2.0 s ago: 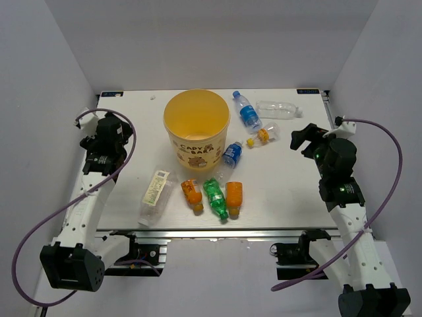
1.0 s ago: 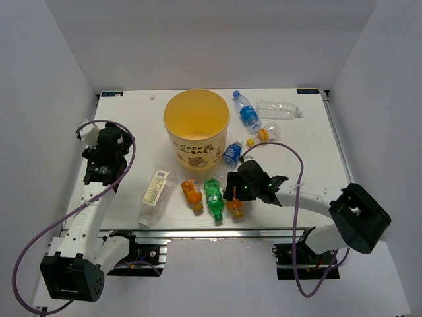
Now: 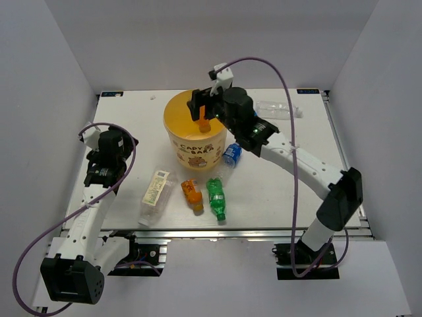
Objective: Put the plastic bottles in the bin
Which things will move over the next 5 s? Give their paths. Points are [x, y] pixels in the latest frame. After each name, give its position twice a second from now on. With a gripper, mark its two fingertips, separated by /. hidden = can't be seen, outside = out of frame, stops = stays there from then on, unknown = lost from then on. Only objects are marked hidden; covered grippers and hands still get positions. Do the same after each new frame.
orange juice bottle: [203, 116] [201, 133] [202, 134] [204, 132] [204, 132] [204, 132] [207, 132] [209, 131] [209, 131] [209, 131] hidden
clear bottle with cream label: [156, 196] [156, 196] [161, 198] [165, 200] [158, 135] [171, 104] [195, 125] [200, 126] stops
green bottle: [216, 199] [216, 199] [216, 199] [216, 199] [216, 199] [216, 199] [216, 199] [216, 198] [217, 196] [226, 175] [211, 122]
blue-label bottle with white cap: [228, 163] [229, 163] [229, 163] [229, 163] [229, 163] [229, 163] [229, 163] [229, 163] [231, 161] [236, 159] [241, 160]
robot's left gripper: [114, 155]/[129, 138] [128, 165]/[143, 150] [152, 190]/[171, 182] [157, 201]/[174, 198] [133, 153]/[151, 143] [169, 94]/[188, 88] [164, 96]/[188, 89] [116, 143]/[135, 127] [117, 170]/[134, 154] [120, 170]/[136, 153] [122, 170]/[139, 154]
robot's right gripper: [188, 102]/[209, 94] [203, 105]/[226, 98] [241, 137]/[263, 133] [248, 145]/[270, 143] [253, 149]/[275, 148] [253, 158]/[274, 157] [251, 163]/[271, 161] [225, 184]/[242, 177] [208, 197]/[221, 192] [221, 182]/[234, 177] [207, 114]/[223, 107]

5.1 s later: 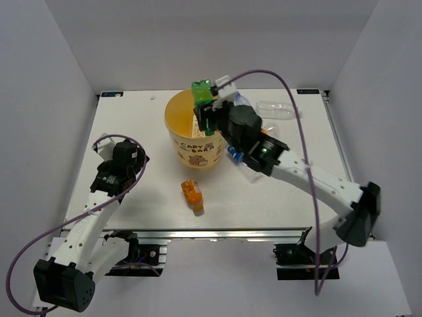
green bottle: [204, 106] [214, 128] stops
orange juice bottle: [193, 195] [193, 195] [193, 195] [193, 195] [187, 190] [181, 165] [195, 123] [200, 128] stops
blue-label bottle with white cap: [243, 160] [242, 161] [241, 161] [241, 161] [241, 161] [241, 161] [241, 161] [241, 161] [241, 161] [240, 161] [244, 152]
robot's left gripper: [124, 171]/[140, 155] [124, 171]/[141, 156] [138, 173]/[155, 160] [176, 192]/[195, 187] [184, 196]/[199, 193] [153, 165]/[169, 156] [169, 106]/[188, 98] [172, 102]/[194, 95] [122, 127]/[142, 112] [122, 164]/[139, 148] [122, 165]/[139, 149]
robot's right gripper: [196, 108]/[212, 100] [203, 108]/[224, 101] [262, 142]/[283, 144] [274, 158]/[294, 163] [274, 159]/[294, 164] [273, 159]/[292, 164] [270, 159]/[289, 163] [265, 160]/[284, 162] [255, 166]/[273, 166] [238, 162]/[256, 158] [240, 170]/[250, 167]

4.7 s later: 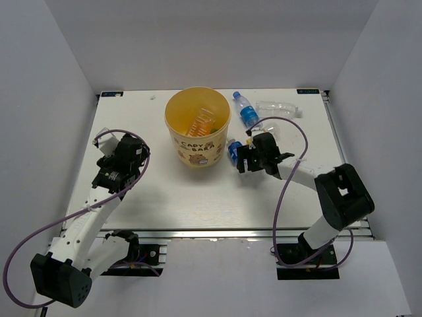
blue-label bottle with white cap: [240, 160] [248, 145] [208, 122] [189, 116] stops
small clear bottle with yellow cap: [264, 135] [264, 135] [264, 135] [264, 135] [264, 135] [264, 135] [270, 137] [239, 108] [214, 119] [208, 128] [208, 128]
robot's right gripper: [237, 166]/[253, 163] [246, 157]/[258, 155] [214, 104]/[227, 97] [217, 111]/[237, 102] [269, 121]/[289, 128] [263, 133]/[278, 145] [264, 134]/[272, 142] [247, 99]/[261, 101] [208, 107]/[227, 97] [247, 104]/[266, 101] [245, 119]/[262, 115]

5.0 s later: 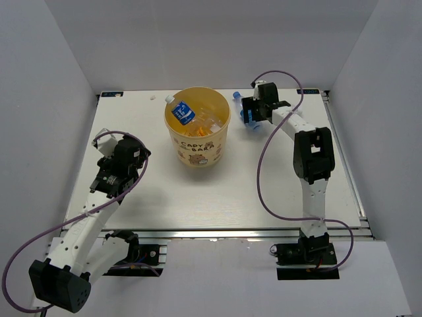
blue-label bottle with blue cap: [247, 113] [249, 112] [245, 80] [215, 79] [205, 99] [208, 108] stops
clear unlabelled bottle: [278, 110] [278, 110] [278, 110] hidden hidden hidden [278, 110] [278, 110] [276, 108] [253, 64] [212, 80]
robot's left gripper: [124, 164]/[141, 148] [124, 164]/[140, 148] [125, 157]/[142, 140] [123, 157]/[140, 141] [117, 159]/[135, 142] [118, 157]/[136, 141] [115, 153]/[133, 136] [114, 146]/[131, 129] [114, 146]/[132, 130] [110, 152]/[127, 134] [112, 160]/[129, 143]
robot's right gripper: [245, 119]/[262, 116] [247, 120]/[255, 119] [250, 92]/[260, 90] [205, 100]/[214, 95] [198, 109]/[214, 95] [246, 82]/[267, 76] [264, 114]/[274, 99] [269, 116]/[276, 101] [268, 108]/[272, 102] [257, 45]/[268, 35] [186, 94]/[190, 84]

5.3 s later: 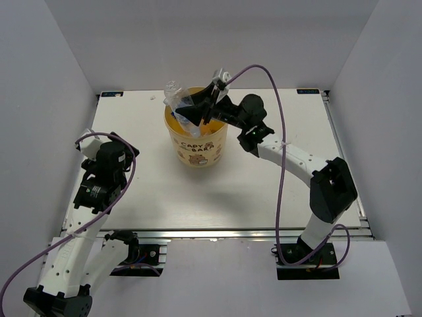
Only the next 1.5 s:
clear unlabelled bottle: [183, 109] [189, 116] [190, 119] [190, 120]
robot's right gripper: [176, 108]/[181, 99] [181, 120]/[191, 105] [181, 105]/[194, 88] [257, 102]/[280, 100]

